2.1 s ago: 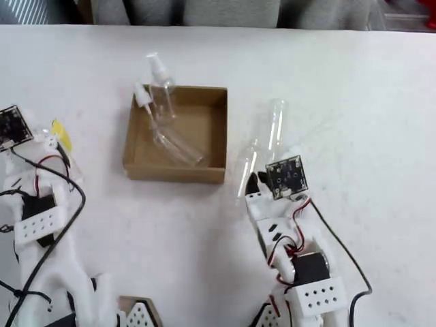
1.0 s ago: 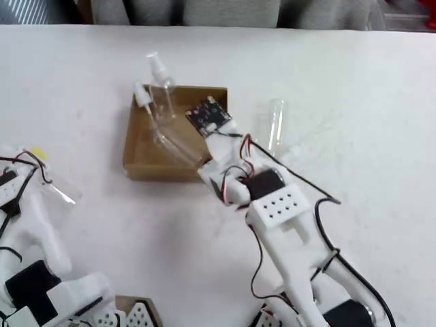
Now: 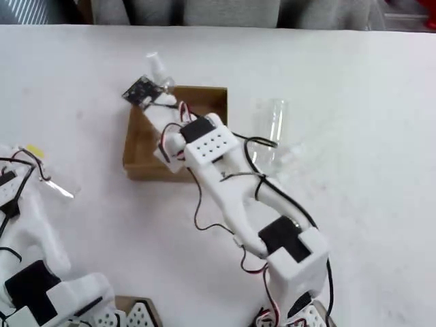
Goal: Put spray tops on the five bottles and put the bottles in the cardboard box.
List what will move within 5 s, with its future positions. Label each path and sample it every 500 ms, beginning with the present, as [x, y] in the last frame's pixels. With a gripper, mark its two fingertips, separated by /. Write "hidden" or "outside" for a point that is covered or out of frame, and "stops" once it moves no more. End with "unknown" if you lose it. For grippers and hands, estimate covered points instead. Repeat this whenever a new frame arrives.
clear bottle with spray top: [40, 174] [40, 174] [40, 174] [40, 174] [40, 174] [40, 174] [35, 173] [11, 170] hidden hidden hidden
clear plastic bottle: [178, 146] hidden hidden [172, 142] [173, 144] [193, 164] [232, 205] [281, 209] [300, 204] [303, 201] [305, 202]
white spray top with tube: hidden hidden hidden hidden [135, 116] [112, 138] [100, 146] stops
right gripper: [161, 148]/[179, 134] [161, 149]/[178, 135] [162, 148]/[176, 134] [161, 144]/[174, 131] [163, 144]/[178, 130] [182, 164]/[198, 149] [223, 209]/[241, 195] [270, 214]/[291, 204] [288, 211]/[311, 204] [291, 205]/[314, 199] [291, 205]/[318, 199]

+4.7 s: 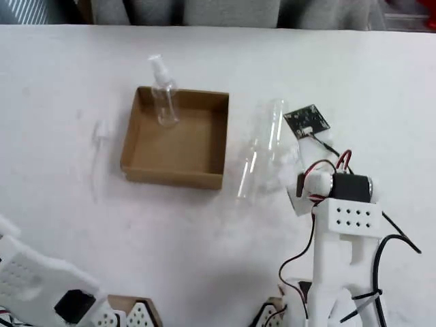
right gripper: [293, 203]/[315, 198] [290, 207]/[320, 200] [249, 203]/[279, 193] [192, 189]/[223, 177] [134, 175]/[166, 161] [76, 161]/[109, 144] [77, 144]/[107, 136] [78, 138]/[106, 134] [79, 137]/[103, 133] [82, 131]/[101, 127] [96, 118]/[114, 112]

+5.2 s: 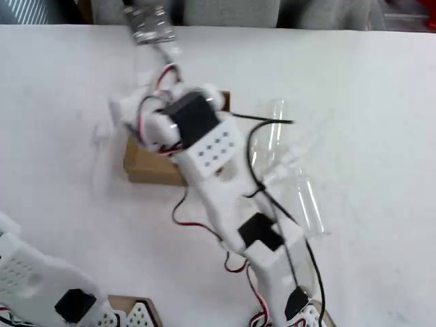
cardboard box: [177, 137] [177, 137] [177, 137] [177, 137] [177, 137] [177, 137] [175, 137] [186, 133] [198, 130] [205, 129] [209, 128]
clear bottle with spray top: [165, 91] [165, 91] [165, 91] [165, 91] [165, 91] [165, 91] [163, 92] [168, 90] [179, 88] [185, 85] [188, 85]
clear bottle with spray top: hidden [3, 166] [59, 142] [48, 130] [21, 162] [26, 164] [28, 165] [28, 165] [40, 161] [64, 156] [101, 129]
clear plastic bottle: [248, 172] [248, 172] [248, 172] [248, 172] [245, 171] [238, 170] [235, 170] [251, 173] [264, 174] [270, 174] [273, 174]
white spray top with tube: [281, 170] hidden hidden hidden hidden hidden hidden [286, 168] [292, 168] [296, 168] [299, 168]
left gripper: outside outside [38, 125]/[67, 112] [26, 117]/[63, 102] [0, 149]/[26, 130] [3, 151]/[29, 132] [6, 153]/[32, 136] [7, 153]/[35, 135] [19, 147]/[48, 132] [42, 137]/[73, 126] [81, 108]/[117, 103]
right gripper: [119, 109]/[136, 102] [169, 110]/[187, 104] [212, 121]/[231, 117] [216, 134]/[237, 131] [218, 131]/[240, 130] [214, 133]/[235, 131] [214, 134]/[234, 132] [225, 125]/[242, 124] [235, 120]/[253, 120] [241, 118]/[259, 119] [245, 116]/[262, 118]

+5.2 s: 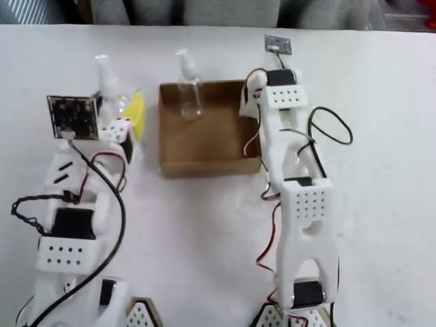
clear bottle with spray top: [118, 112] [140, 107] [156, 102] [166, 103] [171, 104] [173, 101] [175, 98] [178, 102] [180, 104] [181, 107] [181, 108]
left gripper: [99, 92]/[139, 89] [121, 82]/[164, 81] [140, 76]/[181, 76] [151, 80]/[186, 81] [158, 84]/[190, 85] [161, 82]/[193, 83] [163, 79]/[194, 81] [165, 83]/[196, 86] [167, 85]/[204, 90] [167, 90]/[209, 98] [164, 86]/[210, 95]
right gripper: [246, 115]/[264, 117] [250, 116]/[268, 118] [253, 117]/[271, 119] [253, 117]/[271, 119] [253, 117]/[271, 119] [254, 117]/[272, 119] [255, 117]/[273, 119] [255, 117]/[273, 119] [255, 117]/[274, 119] [259, 115]/[277, 117] [260, 114]/[277, 117]

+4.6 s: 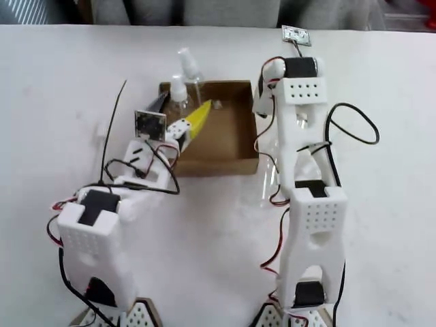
white spray top with tube: [100, 146] [100, 146] hidden hidden [100, 146] [100, 146] [100, 146] [100, 146] [101, 144] [101, 131] [117, 140]
left gripper: [168, 91]/[211, 100] [163, 85]/[210, 94] [137, 89]/[182, 95] [71, 85]/[116, 85] [67, 93]/[106, 89] [82, 106]/[114, 105] [84, 121]/[113, 124] [87, 134]/[113, 139] [97, 135]/[113, 138] [99, 130]/[113, 134] [114, 151]/[127, 154]
right gripper: [260, 114]/[277, 117] [260, 114]/[277, 117] [260, 114]/[277, 117] [260, 114]/[277, 117] [260, 114]/[277, 117] [260, 114]/[277, 117] [260, 114]/[277, 117] [260, 114]/[277, 117] [261, 115]/[279, 117] [272, 118]/[293, 120] [277, 141]/[302, 143]

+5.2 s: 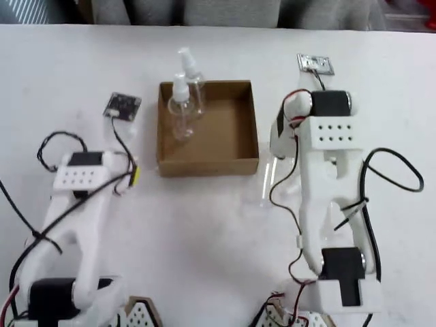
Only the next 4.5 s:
white spray top with tube: [127, 152] [129, 158] [130, 165] stops
clear plastic bottle: [272, 174] [271, 174] [271, 174] [274, 174] [332, 174] [381, 210] [393, 219] [401, 210] hidden hidden
clear plastic bottle: hidden hidden [297, 133] [296, 133] [294, 133] [286, 133] stops
white spray top with tube: hidden hidden [311, 157] [313, 157] [320, 161] stops
left gripper: [122, 168]/[136, 170] [123, 172]/[137, 175] [125, 177]/[138, 181] stops
right gripper: [277, 155]/[303, 157] [265, 167]/[294, 166] [254, 178]/[284, 175] [258, 183]/[283, 180] [316, 189]/[339, 193] [367, 223]/[388, 230] [379, 230]/[399, 238] [385, 222]/[407, 231] [379, 212]/[404, 224] [367, 210]/[393, 221]

